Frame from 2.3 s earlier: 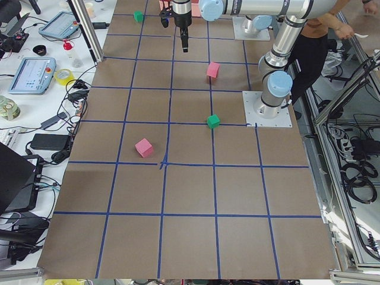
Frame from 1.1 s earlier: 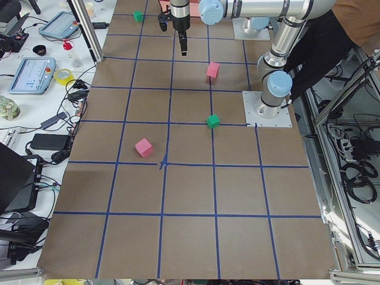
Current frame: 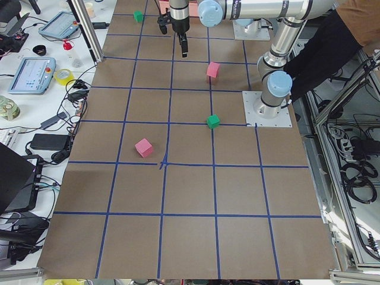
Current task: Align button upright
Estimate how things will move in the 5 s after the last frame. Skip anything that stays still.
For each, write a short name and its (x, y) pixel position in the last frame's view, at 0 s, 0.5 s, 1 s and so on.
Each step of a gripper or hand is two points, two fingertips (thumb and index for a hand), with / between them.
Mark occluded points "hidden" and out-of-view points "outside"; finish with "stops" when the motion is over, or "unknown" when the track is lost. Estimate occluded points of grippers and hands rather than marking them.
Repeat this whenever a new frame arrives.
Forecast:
robot's right gripper: outside outside (186, 1)/outside (186, 1)/outside (185, 3)/outside stops

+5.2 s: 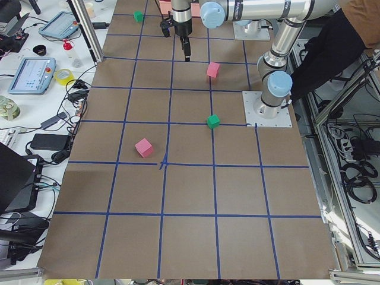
robot's right gripper: (186, 6)/outside (186, 6)/outside (187, 7)/(186, 1) (186, 6)/(186, 3) (186, 4)/(185, 1) outside outside (169, 18)/(170, 14) (173, 45)/(173, 41) (179, 57)/(177, 53) (177, 62)/(175, 59)

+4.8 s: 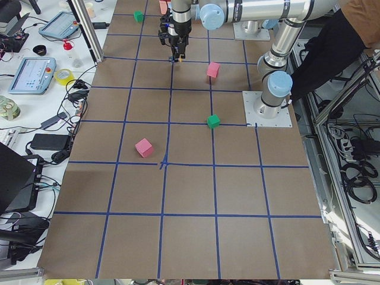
hand on the right: outside outside outside outside outside outside (350, 34)/(354, 37) (339, 57)/(343, 61) (322, 91)/(326, 96) (311, 130)/(315, 137) (328, 191)/(331, 199)
robot's left gripper: (184, 58)/(186, 46) (186, 59)/(186, 46) (187, 60)/(186, 47) (188, 61)/(188, 49) (197, 60)/(196, 48) (203, 62)/(203, 51) (202, 64)/(202, 53) (201, 65)/(202, 54) (194, 64)/(196, 53) (189, 66)/(191, 55) (185, 67)/(187, 56)
robot's right gripper: (177, 62)/(175, 58) (177, 62)/(175, 58) (177, 62)/(176, 58) (179, 62)/(177, 57) (174, 44)/(172, 36) (181, 8)/outside outside outside stops

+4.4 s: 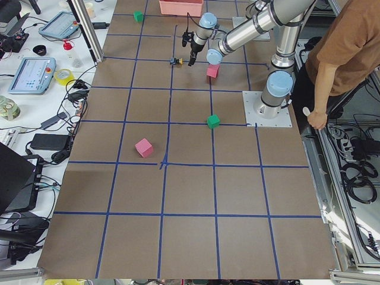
hand on the right: (308, 119)/(312, 126) (326, 184)/(330, 192) outside outside outside outside outside outside outside outside outside
robot's left gripper: (190, 65)/(192, 54) (186, 67)/(188, 56) (182, 67)/(184, 56) (179, 66)/(182, 56) (182, 65)/(183, 60) (183, 63)/(183, 58) (187, 58)/(186, 53) (191, 52)/(187, 48) (190, 49)/(185, 46) (190, 49)/(184, 47) (187, 52)/(182, 50)

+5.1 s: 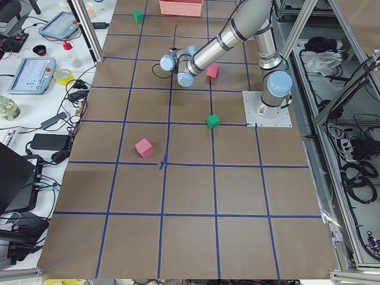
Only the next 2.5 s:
robot's left gripper: (187, 52)/(182, 50) (186, 55)/(175, 51) (173, 52)/(160, 46) (164, 60)/(154, 47) (172, 66)/(169, 54) (178, 58)/(175, 46)

